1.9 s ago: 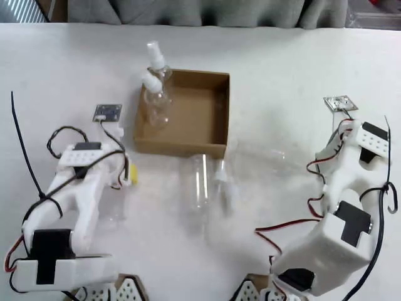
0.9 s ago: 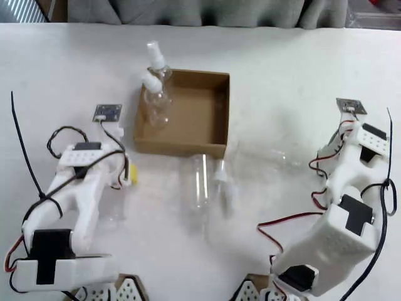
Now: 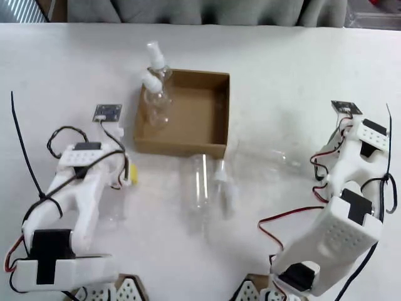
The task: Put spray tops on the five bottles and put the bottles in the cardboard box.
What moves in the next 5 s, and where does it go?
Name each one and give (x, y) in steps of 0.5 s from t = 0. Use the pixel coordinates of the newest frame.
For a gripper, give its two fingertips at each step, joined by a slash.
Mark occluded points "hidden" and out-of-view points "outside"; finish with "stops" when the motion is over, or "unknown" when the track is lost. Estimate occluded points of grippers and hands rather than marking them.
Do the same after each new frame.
clear plastic bottle: (113, 196) (113, 196) (113, 196) (113, 196) (111, 188) (107, 162) (119, 135) (135, 149) (145, 157) stops
white spray top: hidden hidden hidden hidden hidden hidden (300, 34) (207, 50) (153, 53) (155, 44) (156, 48)
left gripper: (103, 183)/(130, 183) (103, 183)/(130, 183) (103, 183)/(130, 183) (103, 183)/(130, 183) (101, 173)/(129, 173) (96, 145)/(128, 147) (111, 120)/(147, 125) (125, 129)/(162, 136) (134, 134)/(172, 143) (134, 133)/(171, 142) (131, 132)/(169, 141)
right gripper: (316, 178)/(331, 182) (318, 172)/(326, 175) (330, 162)/(338, 165) (336, 148)/(344, 151) (338, 126)/(348, 128) (328, 81)/(344, 86) (282, 28)/(309, 32) (187, 47)/(220, 43) (132, 51)/(167, 43) (136, 41)/(167, 35) (138, 46)/(168, 40)

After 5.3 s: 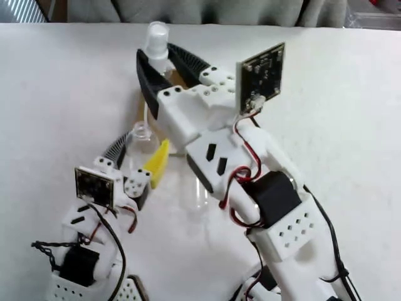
clear plastic bottle: (141, 155) (141, 155) (141, 155) (141, 155) (141, 155) (141, 155) (141, 156) (142, 155) (138, 150) (134, 136) (135, 138)
white spray top: (157, 50) (148, 92) (142, 112) (142, 119) (142, 119) (140, 119) (137, 118) (137, 117) (125, 115) (119, 97) (123, 97)
left gripper: (130, 131)/(167, 140) (130, 131)/(167, 140) (130, 131)/(167, 139) (130, 131)/(167, 139) (130, 131)/(167, 139) (130, 131)/(167, 139) (130, 133)/(168, 140) (130, 132)/(168, 139) (122, 130)/(161, 132) (119, 121)/(158, 118) (120, 123)/(160, 122)
right gripper: (139, 49)/(168, 43) (132, 93)/(157, 86) (128, 115)/(157, 101) (135, 114)/(165, 97) (155, 91)/(168, 86) (158, 97)/(164, 96) (151, 112)/(157, 109) (166, 114)/(171, 112) (186, 139)/(192, 137) (161, 173)/(165, 169) (149, 182)/(154, 177)

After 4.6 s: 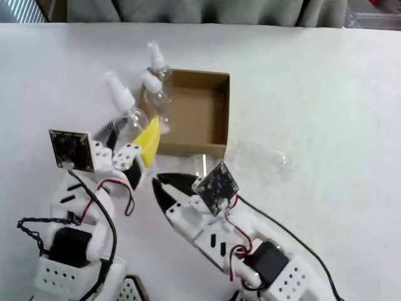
clear plastic bottle: (133, 133) (136, 140) (138, 146) (140, 150) (138, 151) (134, 144) (135, 120) (142, 108) (148, 104) (148, 106) (147, 110)
white spray top: (119, 92) (123, 98) (128, 104) (128, 109) (124, 121) (117, 122) (120, 92) (128, 78) (135, 77) (138, 83) (136, 87)
left gripper: (118, 119)/(157, 115) (121, 124)/(161, 123) (123, 130)/(165, 131) (125, 134)/(167, 135) (122, 133)/(165, 140) (114, 132)/(157, 133) (120, 108)/(157, 108) (127, 93)/(163, 92) (133, 90)/(169, 90) (134, 94)/(169, 93) (132, 98)/(165, 97)
right gripper: (154, 179)/(158, 175) (147, 183)/(153, 178) (141, 187)/(147, 181) (140, 187)/(146, 181) (139, 187)/(145, 180) (166, 175)/(170, 172) (228, 172)/(233, 170) (250, 176)/(255, 176) stops

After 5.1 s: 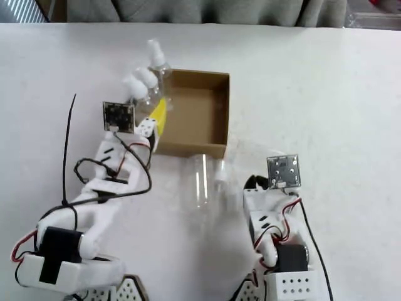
clear plastic bottle: (147, 111) (148, 118) (148, 118) (151, 119) (152, 122) stops
white spray top: (135, 88) (138, 95) (138, 96) (142, 97) (146, 100) stops
left gripper: (132, 98)/(164, 98) (134, 107)/(165, 106) (134, 107)/(165, 107) (135, 107)/(170, 112) (135, 108)/(182, 120) (131, 113)/(182, 127) (125, 132)/(176, 141) (119, 147)/(153, 150) (109, 171)/(122, 171) (107, 175)/(114, 175) (107, 175)/(114, 175)
right gripper: (251, 176)/(256, 176) (251, 176)/(256, 176) (251, 176)/(256, 176) (251, 176)/(256, 176) (251, 176)/(256, 176) (251, 176)/(256, 176) (251, 176)/(256, 176) (251, 176)/(256, 176) (264, 173)/(269, 172) (288, 166)/(294, 167) (301, 147)/(308, 148)

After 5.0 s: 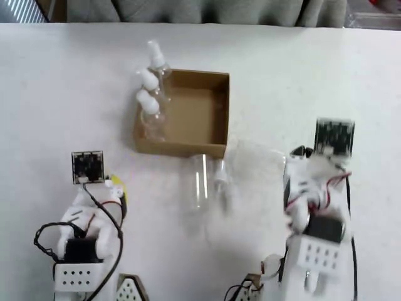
white spray top: (230, 194) (230, 194) (230, 194) (230, 194) (230, 194) (230, 194) (230, 194) (231, 194) (248, 189) (253, 177) hidden
left gripper: (107, 175)/(114, 175) (108, 176)/(115, 176) (108, 176)/(115, 176) (108, 176)/(115, 176) (108, 176)/(115, 176) (108, 176)/(115, 176) (108, 176)/(115, 176) (108, 176)/(115, 176) (108, 176)/(115, 176) (102, 176)/(110, 176) (81, 181)/(89, 180)
right gripper: (301, 147)/(308, 148) (291, 144)/(297, 146) (277, 152)/(286, 154) (262, 160)/(275, 162) (248, 174)/(263, 176) (231, 189)/(249, 188) (221, 197)/(239, 195) (221, 196)/(236, 193) (240, 188)/(255, 186) (247, 178)/(259, 172) (228, 192)/(234, 183)

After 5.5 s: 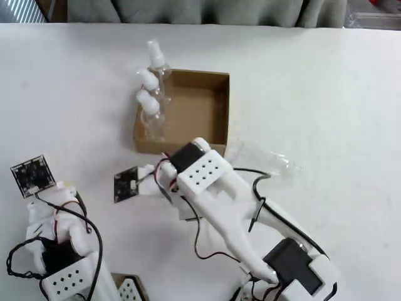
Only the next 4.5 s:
left gripper: (57, 187)/(65, 185) (59, 186)/(66, 184) (65, 189)/(73, 189) (40, 179)/(47, 177) (11, 173)/(18, 169) outside outside outside outside outside
right gripper: (204, 213)/(204, 201) (215, 206)/(215, 194) (262, 211)/(268, 202) (241, 219)/(247, 210) (198, 237)/(202, 227) (165, 263)/(169, 252) (154, 267)/(157, 255) (148, 265)/(152, 253) (154, 253)/(157, 243) (174, 222)/(174, 212)

